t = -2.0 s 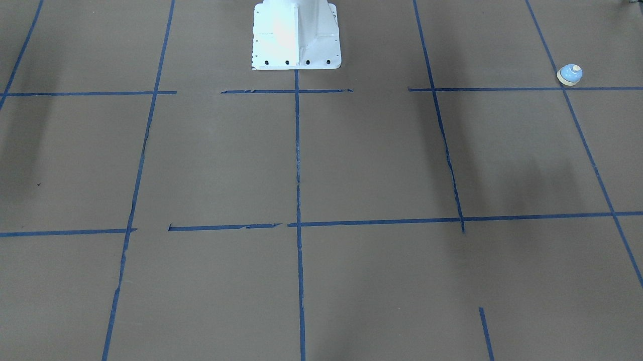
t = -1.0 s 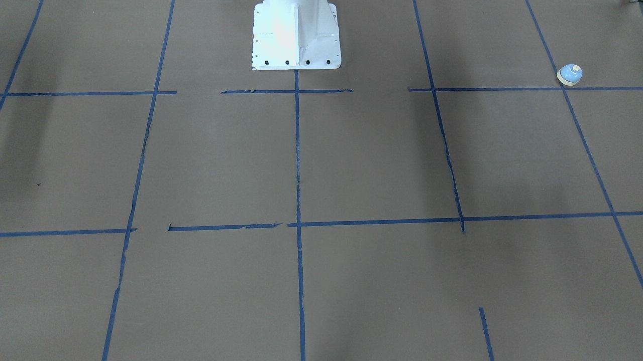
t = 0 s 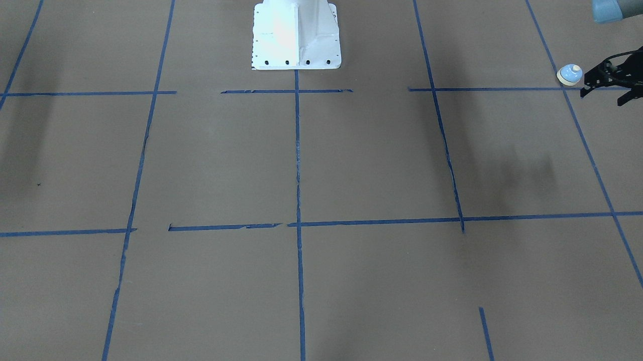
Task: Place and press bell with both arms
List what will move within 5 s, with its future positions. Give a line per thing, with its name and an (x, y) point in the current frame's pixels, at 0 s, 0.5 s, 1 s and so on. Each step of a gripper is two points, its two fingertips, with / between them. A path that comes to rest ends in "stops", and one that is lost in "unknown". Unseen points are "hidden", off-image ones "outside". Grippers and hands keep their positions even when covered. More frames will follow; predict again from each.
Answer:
light blue bell: (570, 74) (570, 74) (570, 74) (569, 75) (567, 77) (565, 79) (557, 85) (523, 104) (482, 123) (411, 142) (341, 161)
robot's left gripper: (618, 104)/(583, 95) (596, 91)/(565, 83) (586, 85)/(557, 77) (586, 81)/(558, 73) (584, 80)/(557, 73) (576, 83)/(556, 76) (565, 90)/(544, 85) (536, 108)/(514, 105) (486, 126)/(465, 124) (412, 135)/(389, 134) (350, 159)/(326, 162)

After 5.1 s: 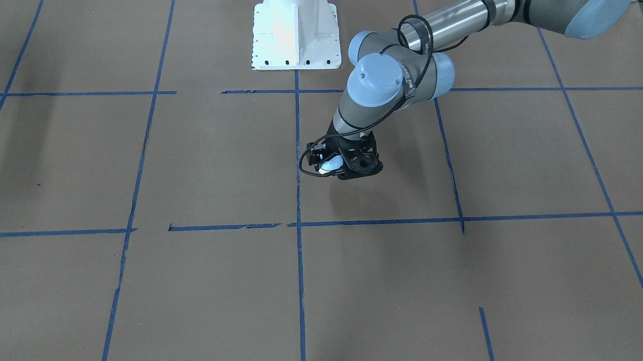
light blue bell: (331, 163) (319, 186) (308, 209) (297, 230) (296, 232) stops
robot's left gripper: (343, 164)/(319, 167) (315, 197)/(291, 202) (314, 215)/(290, 221) (318, 223)/(286, 230) (316, 224)/(281, 231) (328, 219)/(290, 226) (391, 190)/(353, 194) (510, 151)/(470, 147) (633, 122)/(591, 117) outside outside
robot's right gripper: outside outside outside outside outside outside outside outside outside (96, 148)/(53, 165) (207, 160)/(166, 172)

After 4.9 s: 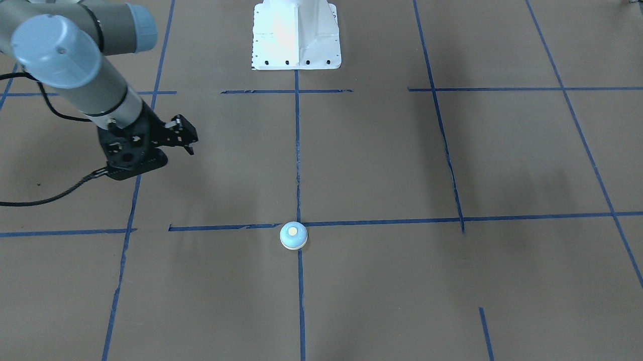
robot's right gripper: (194, 156)/(153, 169) (271, 202)/(242, 207) (287, 230)/(287, 230) (293, 233)/(293, 233) (294, 234)/(294, 234) (295, 237)/(295, 237) (296, 235)/(296, 235) (307, 234)/(307, 234) (306, 236)/(301, 236) (271, 242)/(234, 247) (154, 225)/(108, 239)

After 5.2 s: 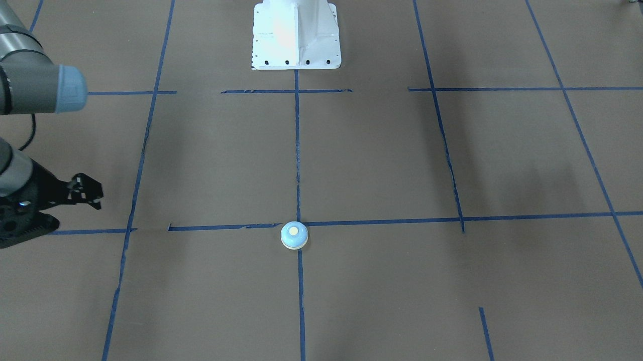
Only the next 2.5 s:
robot's right gripper: (101, 209)/(54, 224) outside outside outside outside outside

